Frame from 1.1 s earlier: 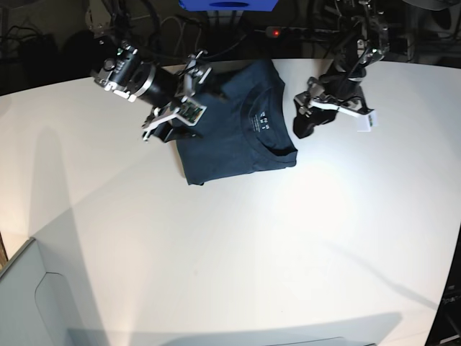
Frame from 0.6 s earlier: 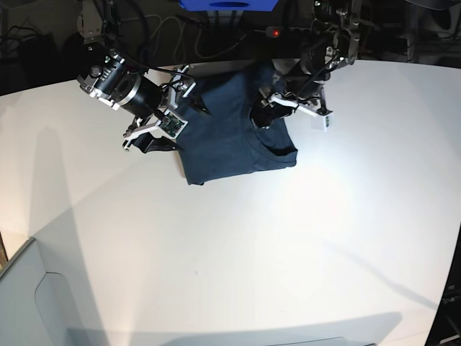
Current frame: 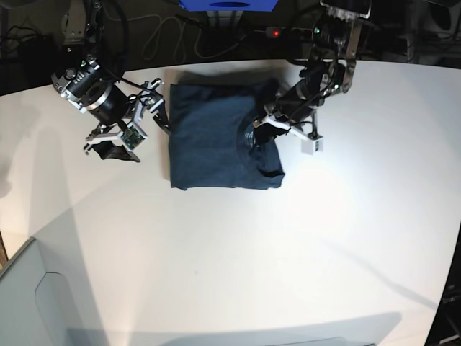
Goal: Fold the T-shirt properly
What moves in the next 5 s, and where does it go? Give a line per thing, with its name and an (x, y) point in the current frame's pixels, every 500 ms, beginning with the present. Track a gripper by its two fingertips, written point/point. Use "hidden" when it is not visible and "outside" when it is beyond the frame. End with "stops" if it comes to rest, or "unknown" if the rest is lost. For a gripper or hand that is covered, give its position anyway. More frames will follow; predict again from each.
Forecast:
dark blue T-shirt: (222, 136) (193, 153) (169, 147) (167, 146) (167, 146) (167, 146) (167, 146) (167, 146) (167, 146) (170, 140) (170, 139)
robot's left gripper: (276, 136)/(274, 137) (234, 188)/(232, 187) (181, 193)/(181, 190) (170, 210)/(169, 188) (282, 270)/(264, 251) (422, 175)/(402, 178) (430, 159)/(411, 164) (420, 140)/(402, 144) (425, 129)/(408, 135) (421, 120)/(404, 126) (419, 104)/(403, 109)
robot's right gripper: (162, 142)/(135, 164) (100, 150)/(70, 161) (76, 139)/(45, 142) (80, 134)/(49, 137) (127, 138)/(97, 148) (163, 123)/(162, 123) (170, 113)/(169, 113) (194, 112)/(193, 112) (109, 151)/(108, 151) (114, 127)/(113, 127) (91, 126)/(90, 126)

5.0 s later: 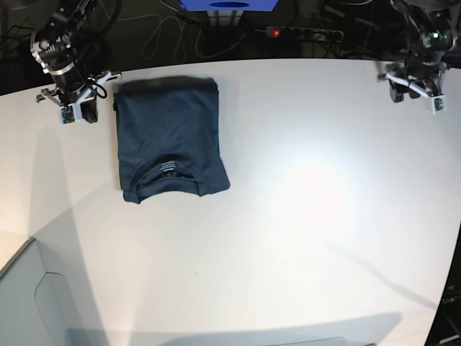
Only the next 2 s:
robot's left gripper: (419, 102)/(404, 106) (412, 39)/(412, 39) (353, 10)/(353, 10) (320, 8)/(320, 8) unknown
robot's right gripper: (88, 125)/(87, 126) (121, 35)/(121, 36) (168, 22)/(168, 22) (148, 24)/(147, 24) unknown

